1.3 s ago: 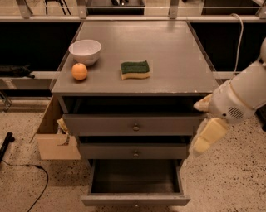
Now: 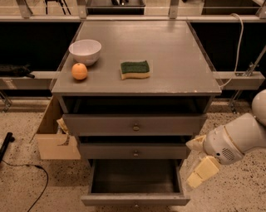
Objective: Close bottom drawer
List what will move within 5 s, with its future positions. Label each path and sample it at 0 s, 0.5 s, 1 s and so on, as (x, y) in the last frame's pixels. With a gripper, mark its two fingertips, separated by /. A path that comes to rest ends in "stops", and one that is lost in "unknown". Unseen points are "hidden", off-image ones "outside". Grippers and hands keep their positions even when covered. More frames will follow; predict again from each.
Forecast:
robot gripper with yellow fingers: (187, 189)/(187, 144) (171, 190)/(175, 153) (158, 193)/(168, 161) (154, 202)/(175, 174) (151, 205)/(176, 179) (148, 205)/(172, 180) (148, 203)/(171, 182) (148, 201)/(171, 184) (145, 200)/(168, 183) (132, 199)/(159, 183) (124, 199)/(154, 182)

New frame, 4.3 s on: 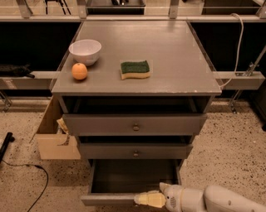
robot gripper with yellow fingers: (135, 199)/(160, 183) (127, 199)/(156, 182) (128, 192)/(160, 180) (148, 185)/(179, 183) (165, 188)/(195, 193) (161, 190)/(189, 192) (155, 197)/(183, 193) (151, 201)/(182, 194) (151, 201)/(183, 192) (154, 202)/(186, 188) (152, 201)/(184, 185)

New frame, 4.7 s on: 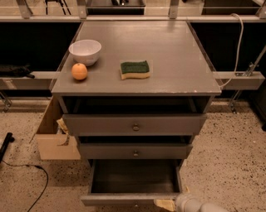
robot gripper with yellow fingers: (155, 202)/(187, 187) (151, 201)/(182, 184) (148, 201)/(178, 182) (146, 201)/(175, 181) (146, 202)/(174, 181) (149, 200)/(174, 178) (151, 200)/(173, 176) (152, 201)/(171, 175) (154, 197)/(167, 178) (157, 191)/(164, 181) (160, 187)/(162, 185)

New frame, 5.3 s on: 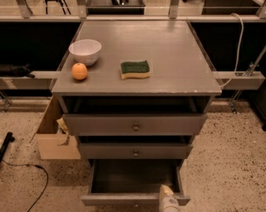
robot gripper with yellow fingers: (161, 187)/(162, 185) (164, 187)/(165, 185) (165, 187)/(167, 185) (167, 187)/(168, 185) (169, 188)/(170, 186) (169, 189)/(170, 188) (166, 193)/(168, 191) (167, 196)/(168, 194) (170, 200)/(171, 199) stops

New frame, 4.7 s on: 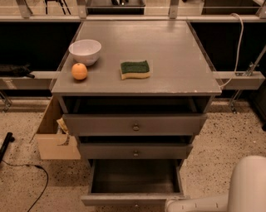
gray wooden drawer: (136, 181) (136, 181) (136, 181) (136, 180) (136, 179) (136, 176) (136, 173) stops
robot gripper with yellow fingers: (169, 200)/(170, 199) (167, 201)/(169, 199) (166, 201)/(168, 199) (166, 201)/(167, 199) (165, 200)/(166, 198) (164, 194)/(165, 192) (163, 188)/(165, 185) (163, 184)/(164, 181) (163, 184)/(164, 181) (163, 184)/(164, 181) (165, 183)/(166, 180)

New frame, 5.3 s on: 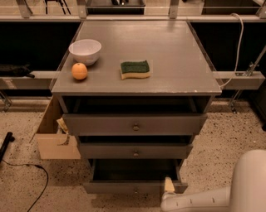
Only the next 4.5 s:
robot gripper with yellow fingers: (167, 181)/(168, 178) (165, 189)/(166, 181) (166, 199)/(167, 187) (169, 201)/(171, 190) (178, 195)/(181, 185) (175, 191)/(178, 182) (175, 191)/(178, 182) (173, 189)/(176, 181) (170, 186)/(173, 178) (171, 188)/(174, 179)

